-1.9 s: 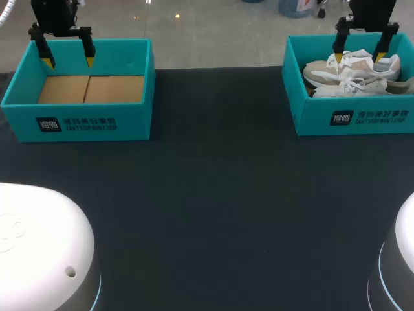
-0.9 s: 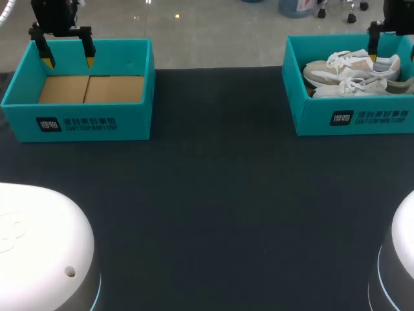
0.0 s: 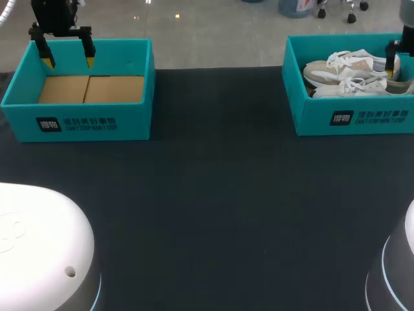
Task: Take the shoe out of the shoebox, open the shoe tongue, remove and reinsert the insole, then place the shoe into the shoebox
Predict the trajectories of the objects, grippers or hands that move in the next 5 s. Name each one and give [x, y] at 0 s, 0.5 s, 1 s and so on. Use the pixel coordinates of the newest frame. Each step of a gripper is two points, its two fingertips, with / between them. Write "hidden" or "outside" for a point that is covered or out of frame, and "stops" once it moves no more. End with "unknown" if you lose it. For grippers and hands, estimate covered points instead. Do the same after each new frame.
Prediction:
white sneaker: [364, 97] [364, 97] [364, 97] [364, 97] [367, 89] [372, 71] [373, 49] [369, 41] [365, 42] [350, 56] [325, 83]
right gripper: [390, 78]/[413, 79] [398, 87]/[413, 87] [402, 93]/[413, 93] [398, 101]/[413, 102] [408, 93]/[413, 93] [413, 72]/[413, 72] [413, 46]/[413, 47] [413, 37]/[413, 38] [413, 39]/[413, 40] [406, 54]/[411, 55] [387, 81]/[395, 82]

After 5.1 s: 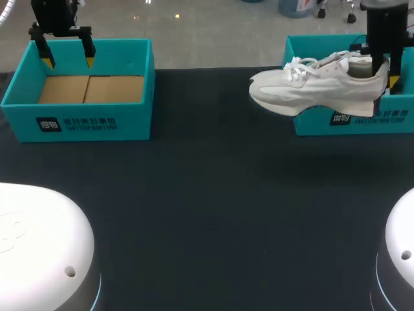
white sneaker: [319, 89] [279, 137] [253, 163] [234, 170] [232, 170] [226, 173] [220, 188] [216, 201] stops
right gripper: [383, 87]/[391, 88] [345, 134]/[353, 135] [322, 161]/[329, 161] [303, 167]/[310, 168] [301, 167]/[308, 167] [290, 175]/[298, 176] [281, 188]/[288, 189] [270, 198]/[281, 199] [254, 194]/[283, 194] [235, 182]/[276, 172] [240, 184]/[271, 165]

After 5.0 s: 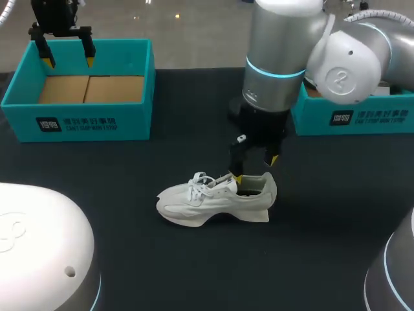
right gripper: [240, 184]/[271, 165] [248, 190]/[259, 163] [251, 185]/[255, 157] [261, 186]/[260, 157] [270, 184]/[268, 155] [275, 185]/[274, 155] [277, 196]/[278, 168] [272, 204]/[273, 175] [265, 209]/[267, 179] [259, 212]/[262, 182] [255, 213]/[257, 185]

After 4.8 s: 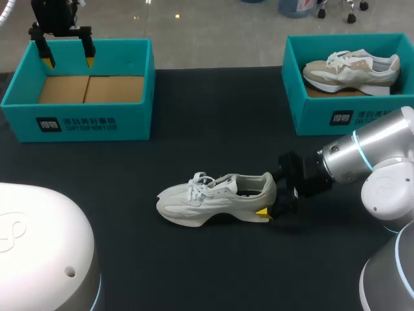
left gripper: [52, 69]/[90, 68] [52, 69]/[90, 68] [52, 69]/[90, 68] [74, 83]/[113, 80] [96, 97]/[135, 92] [115, 110]/[155, 102] [123, 114]/[163, 110] [134, 122]/[175, 121] [161, 144]/[201, 148] [187, 163]/[226, 170] [201, 169]/[239, 176]

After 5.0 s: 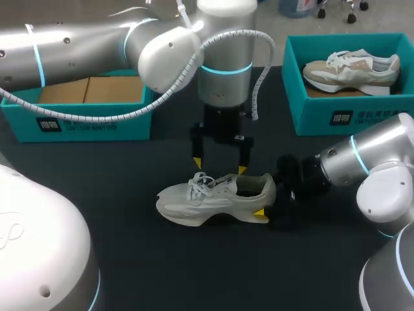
left gripper: [201, 169]/[239, 176] [201, 174]/[233, 179] [201, 178]/[226, 182] [201, 181]/[217, 182] [194, 176]/[198, 176] [176, 183]/[180, 182] [171, 197]/[175, 196] [168, 185]/[185, 187] [164, 174]/[195, 177] [167, 160]/[200, 169] [177, 144]/[199, 164]

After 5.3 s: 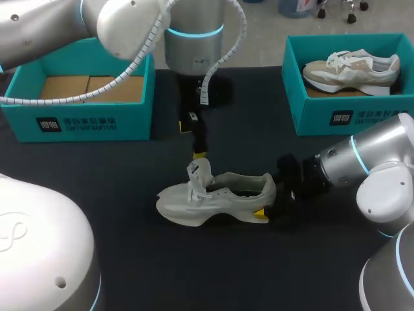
left gripper: [183, 134]/[198, 161] [214, 138]/[217, 164] [226, 145]/[227, 170] [230, 156]/[232, 177] [234, 165]/[237, 182] [237, 175]/[239, 189] [238, 185]/[239, 198] [238, 194]/[239, 207] [237, 197]/[237, 212] [235, 201]/[236, 214] [235, 209]/[235, 216]

